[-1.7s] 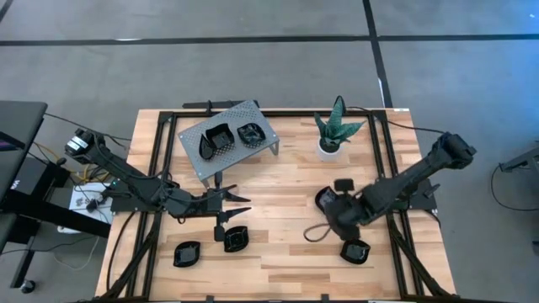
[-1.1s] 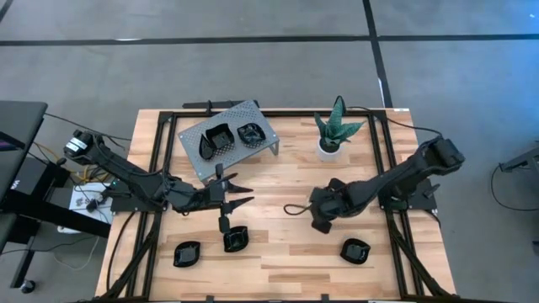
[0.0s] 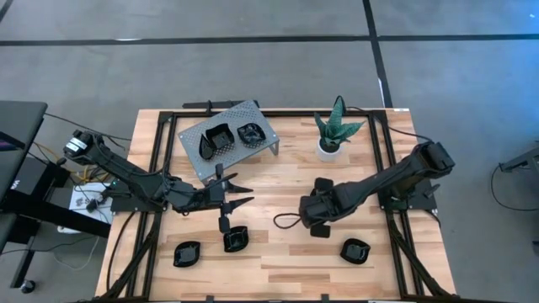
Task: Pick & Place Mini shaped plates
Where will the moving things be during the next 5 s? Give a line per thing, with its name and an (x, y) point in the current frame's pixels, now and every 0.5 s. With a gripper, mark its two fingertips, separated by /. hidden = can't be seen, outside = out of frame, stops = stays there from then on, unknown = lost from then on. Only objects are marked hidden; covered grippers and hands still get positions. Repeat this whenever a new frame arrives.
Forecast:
black leaf-shaped mini plate: (325, 199) (323, 198) (322, 198) (322, 196) (322, 195) (321, 191) (298, 173) (271, 148) (249, 129) stops
robot's right gripper: (313, 209)/(313, 208) (315, 212)/(315, 209) (321, 210)/(323, 201) (317, 211)/(319, 202) (324, 206)/(325, 198) (324, 197)/(324, 197) (297, 186)/(297, 186) (269, 151)/(269, 151) (259, 136)/(259, 136) (257, 139)/(256, 135) (273, 157)/(272, 152)

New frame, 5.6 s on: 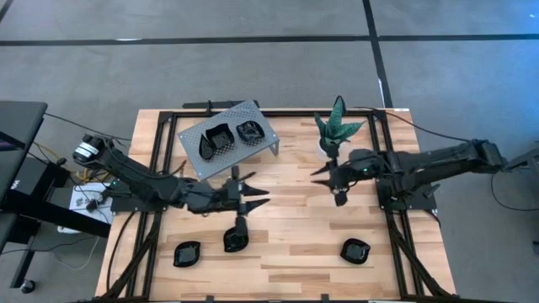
black leaf-shaped mini plate: (236, 239) (236, 239) (236, 239) (236, 239) (236, 239) (239, 238) (247, 235) (261, 229) (271, 212) (265, 178) (257, 141)
robot's left gripper: (268, 194)/(269, 200) (262, 225)/(263, 230) (239, 249)/(240, 254) (223, 237)/(221, 242) (226, 240)/(223, 243) (229, 240)/(226, 242) (236, 246)/(236, 247) (256, 241)/(256, 241) (267, 226)/(267, 226) (265, 175)/(265, 175) (255, 134)/(255, 134)
robot's right gripper: (311, 183)/(310, 177) (315, 170)/(315, 165) (314, 173)/(314, 167) (314, 172)/(314, 166) (315, 183)/(314, 178) (317, 191)/(315, 186) stops

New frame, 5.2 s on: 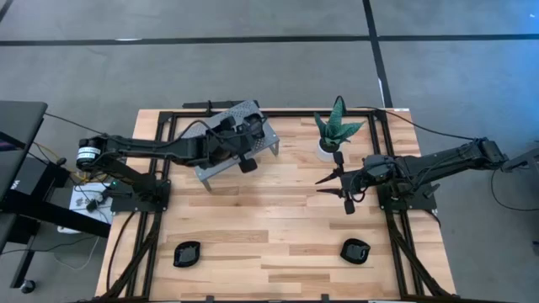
robot's left gripper: (256, 136)/(256, 136) (252, 139)/(252, 139) (254, 139)/(254, 140) (269, 160)/(270, 165) (214, 242)/(214, 248) (203, 253)/(206, 255) (196, 250)/(199, 252) (198, 248)/(202, 250) (196, 245)/(199, 248) (199, 248)/(199, 248) (206, 251)/(206, 251)

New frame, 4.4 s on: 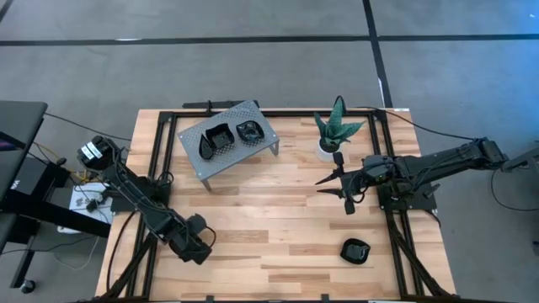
black leaf-shaped mini plate: (250, 131) (250, 131) (250, 131) (250, 131) (250, 131) (250, 131) (250, 131) (250, 131) (250, 131) (250, 131) (243, 118)
black leaf-shaped mini plate: (249, 131) (249, 131) (249, 131) (249, 131) (249, 131) (249, 131) (249, 131) (249, 131) (249, 131) (249, 131) (243, 117)
black leaf-shaped mini plate: (189, 248) (191, 248) (193, 248) (195, 249) (195, 249) (195, 249) (196, 249) (209, 240) (242, 218) (265, 167) (264, 136)
black leaf-shaped mini plate: (250, 133) (250, 133) (250, 133) (250, 133) (250, 133) (250, 133) (250, 133) (250, 133) (250, 133) (250, 133) (243, 119)
robot's left gripper: (198, 247)/(198, 247) (207, 250)/(207, 250) (196, 257)/(199, 261) (198, 254)/(202, 260) (200, 254)/(202, 258) (197, 255)/(200, 261) (194, 253)/(197, 257) (199, 260)/(199, 260) (223, 259)/(223, 259) (267, 181)/(267, 181) (270, 155)/(270, 155)

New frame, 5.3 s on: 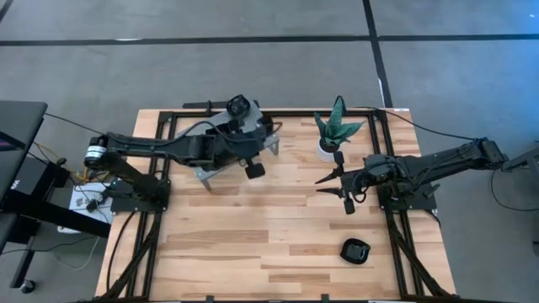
black leaf-shaped mini plate: (238, 108) (239, 109) (239, 110) (240, 111) (242, 118) (244, 124) stops
black leaf-shaped mini plate: (238, 107) (239, 108) (239, 109) (240, 111) (242, 117) (244, 123) stops
black leaf-shaped mini plate: (262, 127) (254, 122) (247, 116) (241, 113) (243, 118) (244, 123) stops
black leaf-shaped mini plate: (238, 109) (239, 109) (239, 110) (240, 112) (242, 118) (244, 125) stops
robot's left gripper: (266, 141)/(266, 141) (250, 109)/(250, 109) (245, 117)/(245, 117) (250, 126)/(250, 126) (257, 137)/(257, 138) (249, 130)/(249, 130) (245, 136)/(245, 137) (243, 132)/(243, 134) (265, 156)/(265, 162) (267, 205)/(266, 212) (266, 210)/(265, 216)
robot's right gripper: (316, 190)/(315, 184) (316, 190)/(315, 184) (316, 190)/(315, 184) (316, 190)/(315, 184) (316, 190)/(315, 184) (316, 190)/(315, 184) (316, 190)/(315, 184) (316, 190)/(315, 184) (316, 190)/(315, 184) (325, 219)/(323, 214) (343, 260)/(342, 257)

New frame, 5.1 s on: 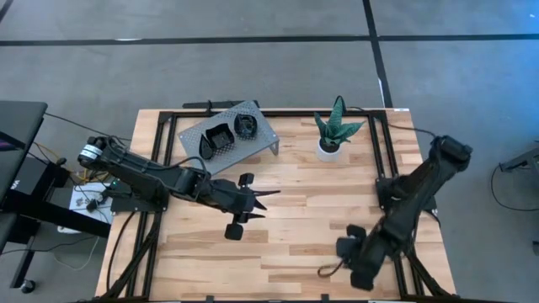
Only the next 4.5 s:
black leaf-shaped mini plate: (355, 251) (355, 251) (355, 251) (353, 246) (335, 240) (298, 220) (280, 174) (261, 130) (251, 121) (247, 122)
robot's left gripper: (266, 209)/(265, 216) (266, 210)/(265, 216) (266, 210)/(265, 216) (265, 213)/(264, 220) (266, 213)/(265, 219) (266, 213)/(265, 219) (256, 208)/(255, 215) (247, 195)/(247, 202) stops
robot's right gripper: (345, 267)/(345, 264) (351, 268)/(352, 263) (353, 267)/(354, 261) (353, 256)/(354, 252) (333, 253)/(333, 252) (303, 233)/(303, 232) (295, 176)/(295, 176) (271, 134)/(271, 134) (258, 127)/(258, 127) (256, 128)/(256, 128)

